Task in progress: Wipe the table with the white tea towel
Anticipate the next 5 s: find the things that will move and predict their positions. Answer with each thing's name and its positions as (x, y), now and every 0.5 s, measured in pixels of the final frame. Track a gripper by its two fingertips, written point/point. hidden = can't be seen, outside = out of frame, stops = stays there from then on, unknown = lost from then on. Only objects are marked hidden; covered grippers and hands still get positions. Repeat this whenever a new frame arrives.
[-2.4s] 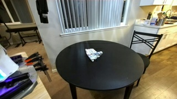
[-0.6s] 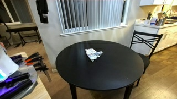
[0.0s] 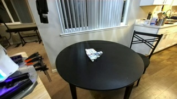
gripper: (46, 23)/(44, 23) (47, 23)/(44, 23) (63, 25)/(58, 26) (76, 33)/(73, 32) (78, 36)/(75, 35) (79, 36)/(75, 35) (83, 38)/(80, 36) (89, 44)/(85, 43) (91, 48)/(87, 47) (93, 54)/(89, 52) (93, 55)/(91, 54)

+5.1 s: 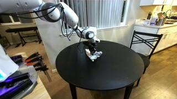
white checked tea towel: (93, 55) (91, 53) (87, 51) (84, 50) (93, 54) (103, 59) (101, 56) (90, 51) (85, 50) (83, 50) (83, 50)
gripper: (93, 55)/(91, 54) (92, 55)/(92, 55) (85, 49)/(85, 48) (81, 49)/(81, 49) (93, 54)/(93, 54) (101, 60)/(101, 60) (100, 56)/(100, 56) (88, 48)/(87, 48) (83, 49)/(83, 49) (81, 50)/(81, 50) (79, 50)/(79, 50)

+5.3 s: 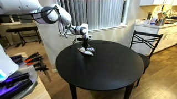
white checked tea towel: (87, 51) (100, 56) (107, 60) (103, 57) (93, 52) (85, 50) (84, 50) (89, 52) (96, 55) (98, 55) (98, 54)
gripper: (86, 51)/(86, 51) (100, 55)/(100, 54) (106, 60)/(106, 60) (102, 56)/(102, 56) (90, 50)/(89, 50) (82, 50)/(82, 50) (79, 49)/(79, 49) (89, 53)/(89, 53) (95, 56)/(95, 55) (95, 55)/(93, 54) (95, 51)/(91, 49)

